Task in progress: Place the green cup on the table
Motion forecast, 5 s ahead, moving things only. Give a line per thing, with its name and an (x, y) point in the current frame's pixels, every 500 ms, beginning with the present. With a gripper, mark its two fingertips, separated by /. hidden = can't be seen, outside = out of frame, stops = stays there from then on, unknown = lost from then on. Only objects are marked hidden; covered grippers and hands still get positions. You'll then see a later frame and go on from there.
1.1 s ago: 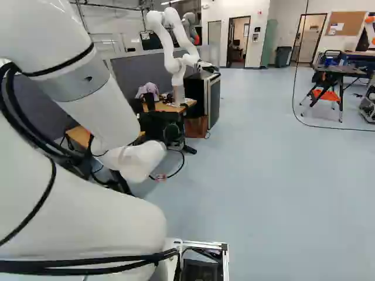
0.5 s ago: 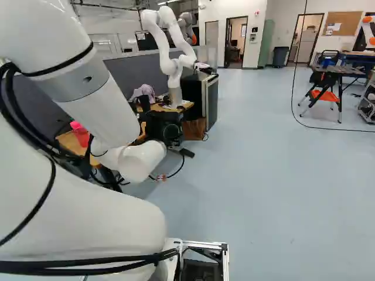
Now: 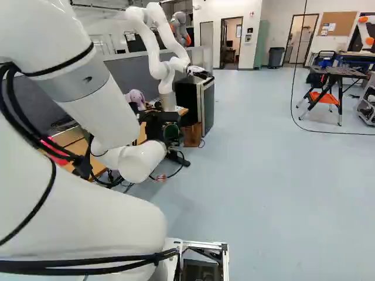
green cup: (172, 133) (172, 132) (164, 125) hidden hidden hidden hidden (136, 123) (135, 128) stops
robot gripper: (163, 132)/(181, 134) (163, 130)/(181, 132) (156, 124)/(173, 126) (148, 119)/(164, 121) (140, 116)/(156, 117) (135, 113)/(149, 114) (131, 115)/(146, 115) (129, 119)/(143, 118) (127, 124)/(141, 122) (125, 125)/(142, 122) (124, 124)/(143, 121)

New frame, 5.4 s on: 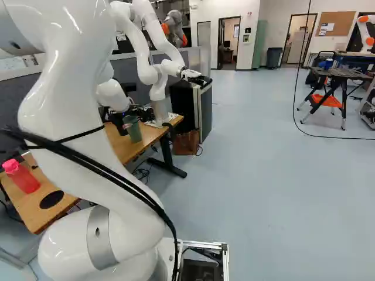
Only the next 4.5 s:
robot gripper: (122, 124)/(144, 119) (124, 122)/(147, 118) (125, 120)/(151, 117) (131, 118)/(161, 118) (132, 118)/(162, 119) (138, 119)/(167, 121) (144, 122)/(173, 125) (150, 126)/(179, 130) (155, 130)/(185, 134) (158, 132)/(189, 136)

